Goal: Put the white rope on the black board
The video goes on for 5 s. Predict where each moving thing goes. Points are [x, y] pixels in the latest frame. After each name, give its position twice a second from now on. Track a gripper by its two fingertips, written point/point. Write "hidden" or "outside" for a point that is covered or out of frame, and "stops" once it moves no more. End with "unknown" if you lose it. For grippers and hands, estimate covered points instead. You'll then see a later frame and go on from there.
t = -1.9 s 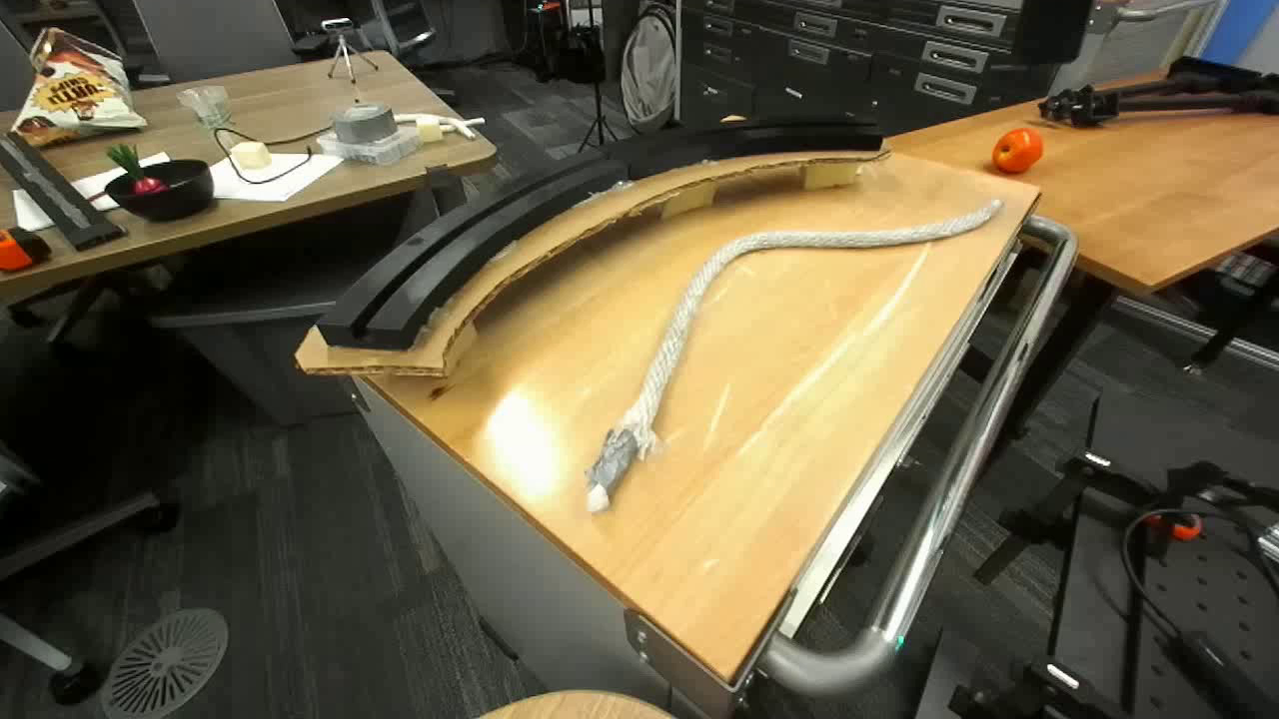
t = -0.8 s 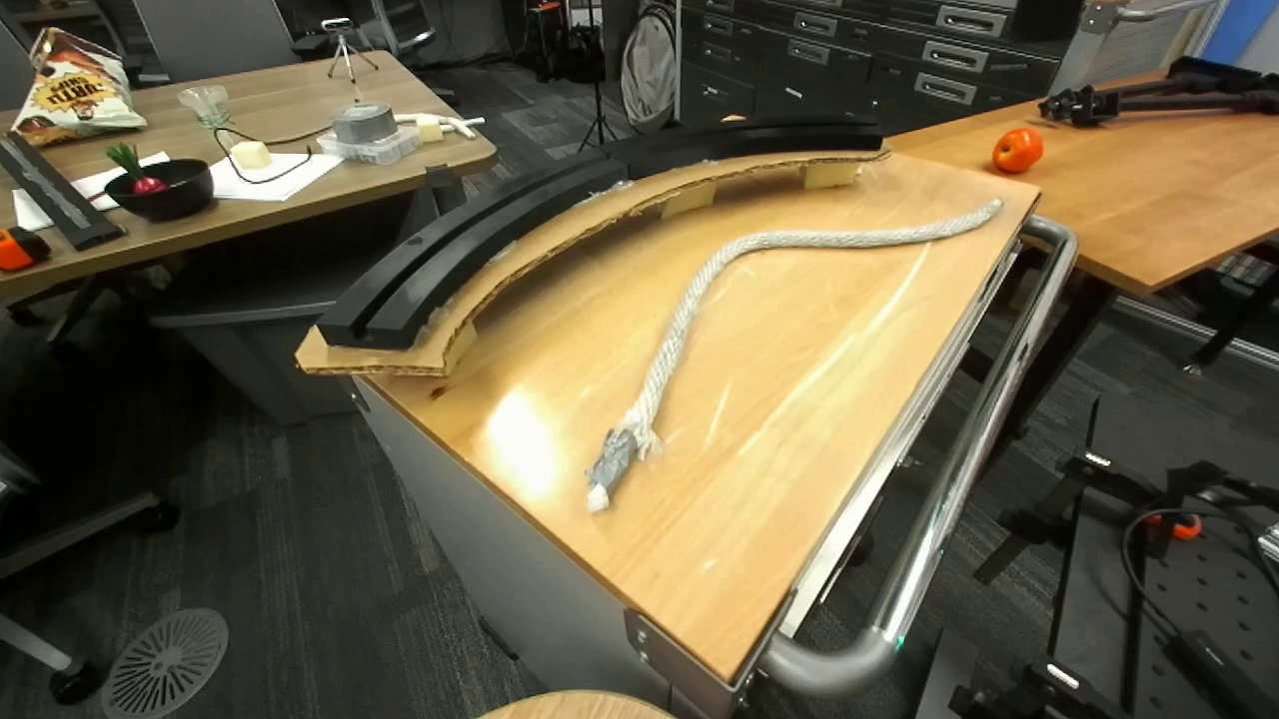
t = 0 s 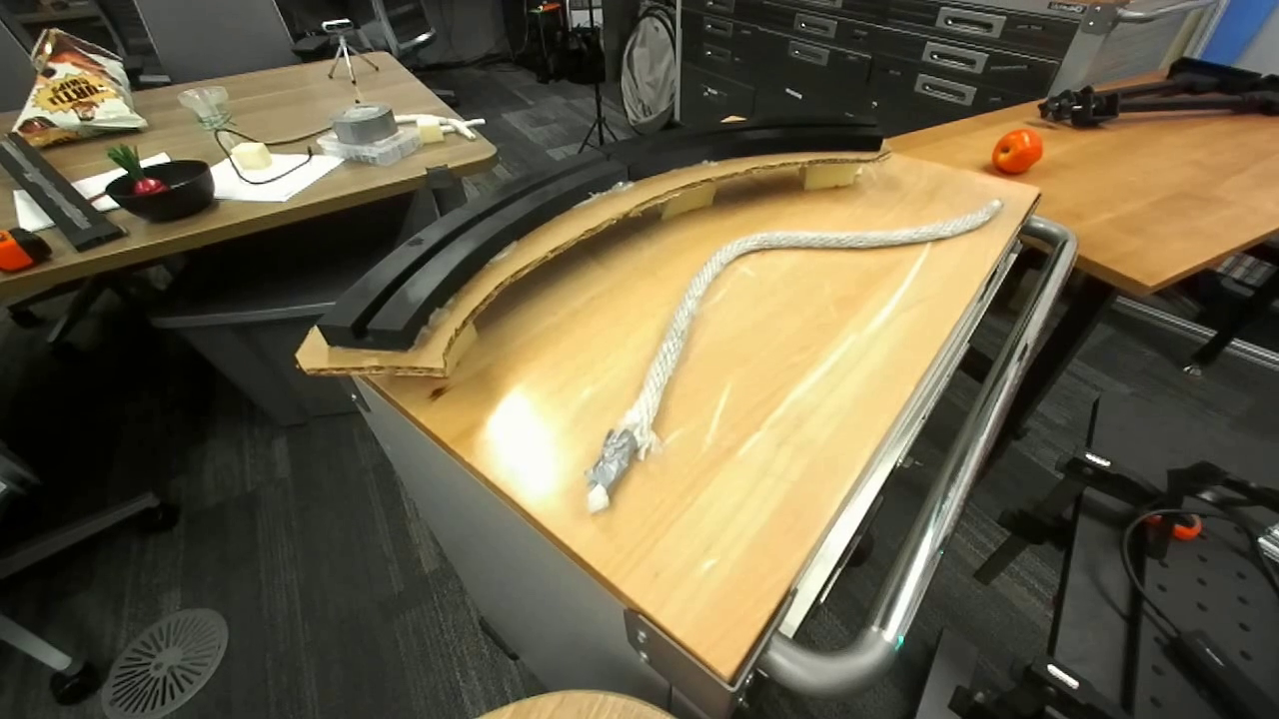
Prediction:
gripper: outside outside outside/[597, 39] outside/[561, 59] [381, 29]/[414, 113] [387, 38]/[420, 121] [387, 38]/[420, 121] [392, 52]/[427, 134] [480, 232]/[553, 289] [509, 280]/[594, 326] [540, 318]/[613, 367]

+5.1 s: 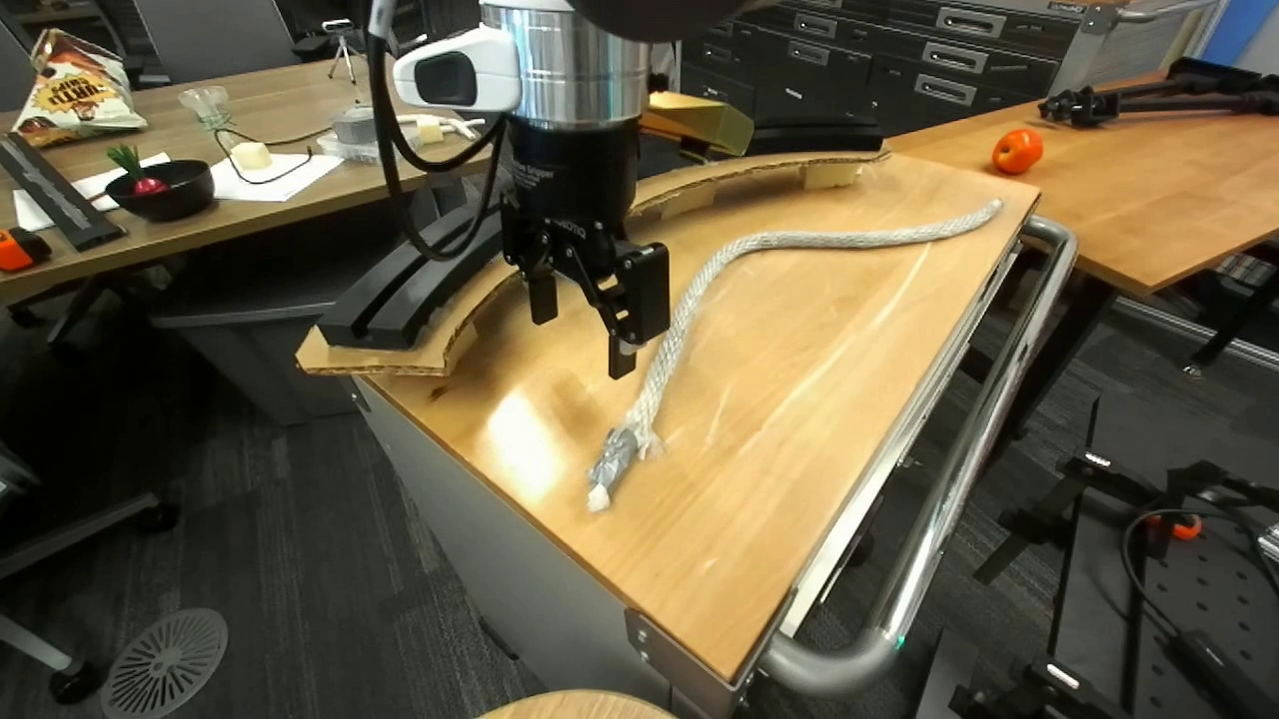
white rope: [712, 272] [712, 272] [712, 272] [710, 272] [703, 275] [671, 237] [644, 213] [625, 207] [610, 213] stops
gripper: [547, 325]/[620, 374] [571, 358]/[648, 406] [593, 369]/[675, 416] [602, 390]/[654, 424] [589, 385]/[598, 393] [540, 246]/[548, 255] [496, 147]/[506, 156] [439, 224]/[450, 230] [404, 185]/[457, 208] [496, 126]/[574, 178] [577, 196]/[646, 245]

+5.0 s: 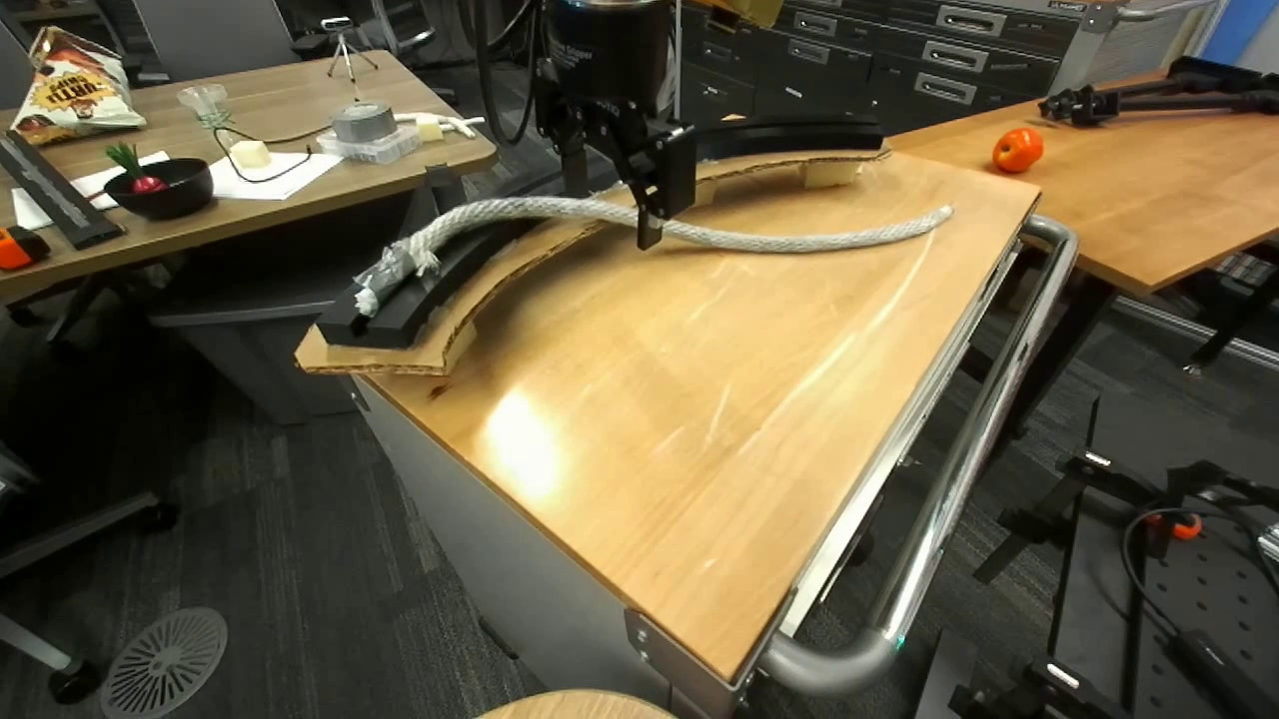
gripper: [577, 196]/[646, 245] [654, 281]/[714, 331] [755, 308]/[800, 363] [762, 267]/[803, 317] [796, 208]/[822, 251] [781, 230]/[786, 264] [790, 233]/[790, 242] [790, 233]/[790, 249] [787, 227]/[791, 269] [776, 243]/[781, 263] [785, 231]/[787, 237]

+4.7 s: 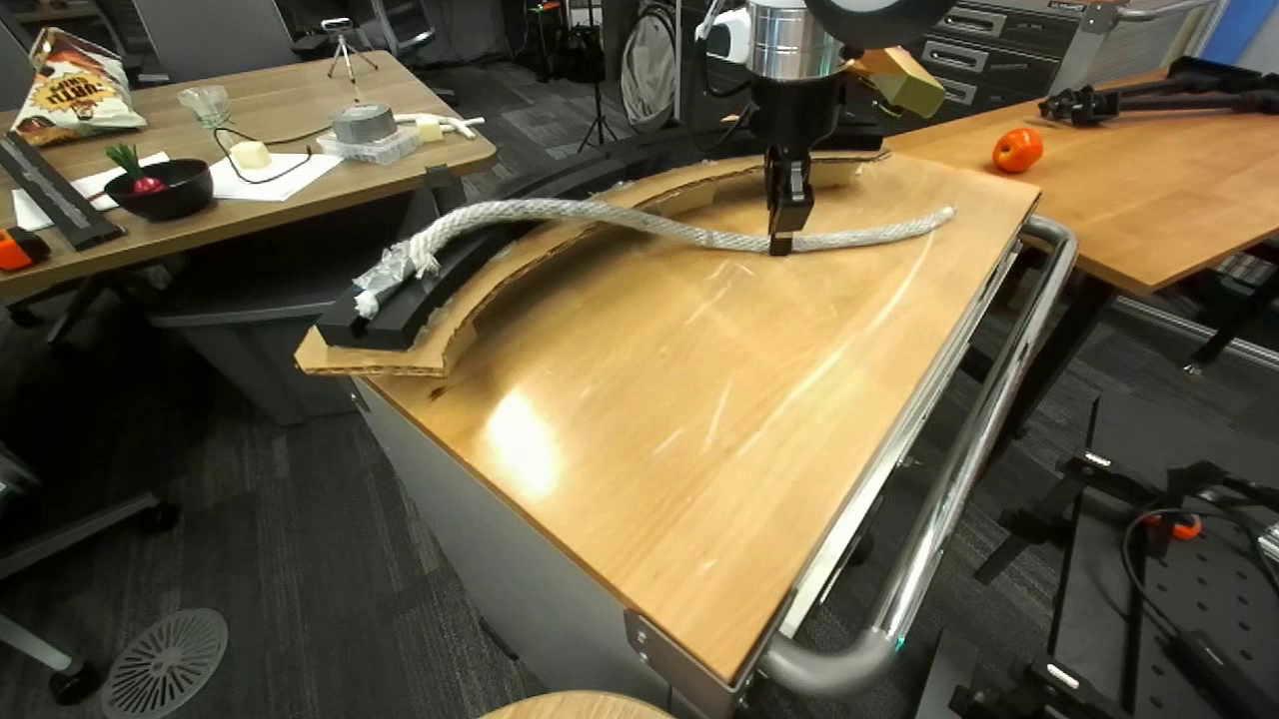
white rope: [608, 214] [606, 212] [604, 210] [598, 208] [599, 189] [604, 173] stops
gripper: [777, 246]/[779, 255] [796, 202]/[799, 208] [773, 127]/[775, 135] [729, 125]/[730, 133] [710, 90]/[709, 98] [704, 102]/[702, 109] [727, 98]/[725, 109] [734, 72]/[729, 121] [763, 112]/[777, 165] [879, 157]/[915, 196] [918, 199]/[932, 242]

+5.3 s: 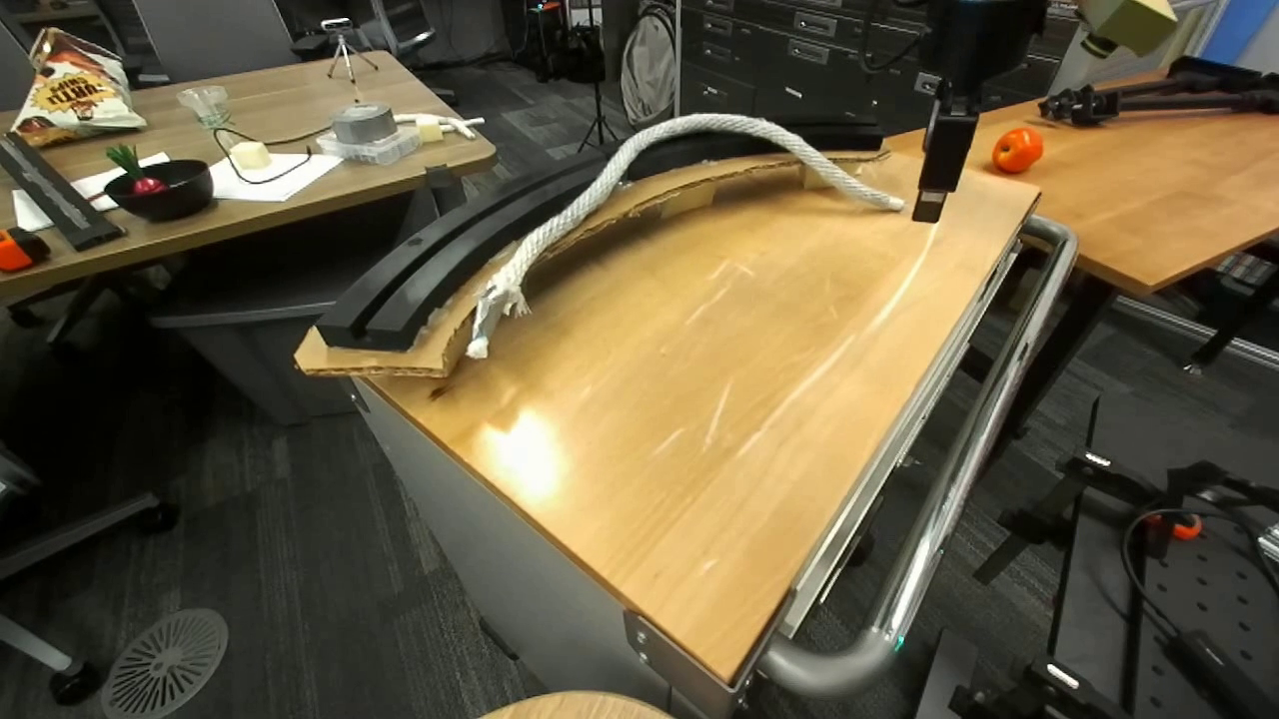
white rope: [614, 176] [614, 176] [614, 176] [614, 176] [614, 176] [614, 173] [616, 166] [621, 155] [618, 164] [622, 161] [624, 151]
gripper: [931, 170]/[924, 221] [933, 173]/[908, 226] [920, 172]/[890, 224] [898, 180]/[876, 215] [889, 189]/[871, 218] [873, 204]/[870, 210] [885, 167]/[883, 174] [867, 91]/[867, 98] [826, 140]/[826, 146] [862, 137]/[862, 143] [869, 108]/[869, 114]

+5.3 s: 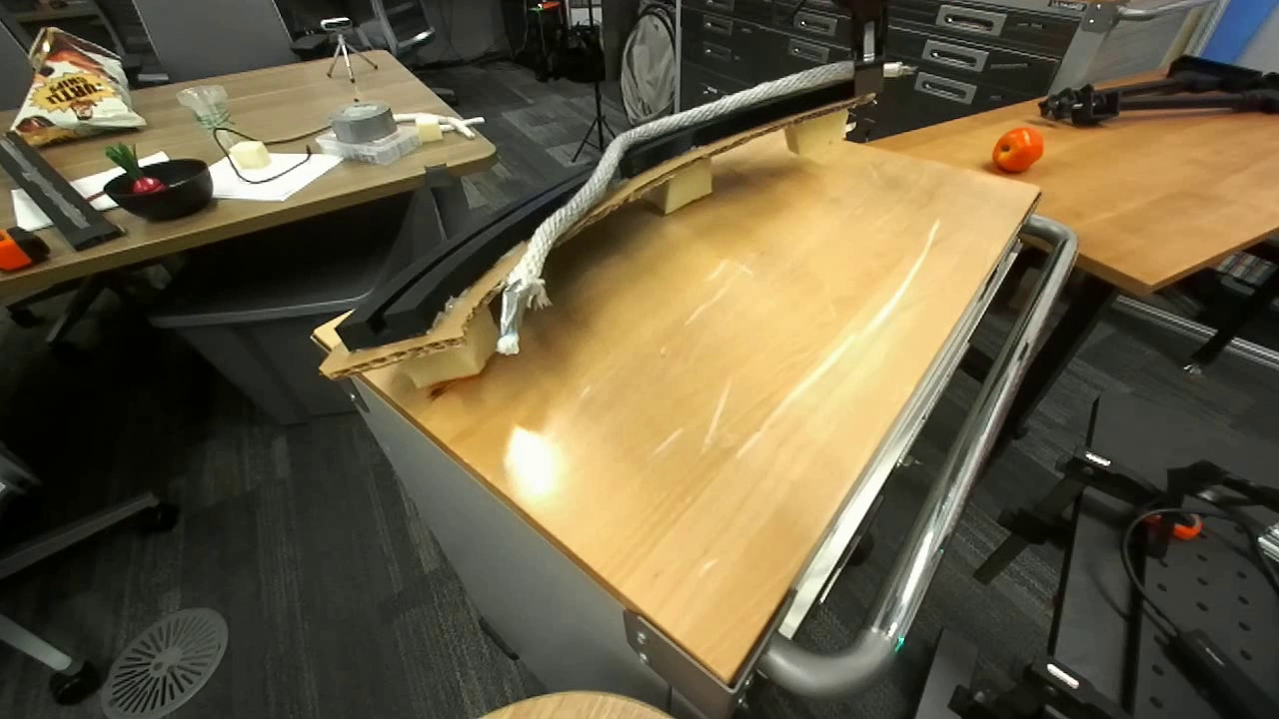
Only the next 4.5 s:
gripper: [865, 84]/[865, 91] [845, 92]/[847, 98] [846, 104]/[848, 109] [843, 107]/[845, 118] [832, 80]/[843, 120] [807, 25]/[844, 75] [799, 25]/[864, 77] outside/[833, 52] [660, 16]/[747, 87] [661, 131]/[756, 178]

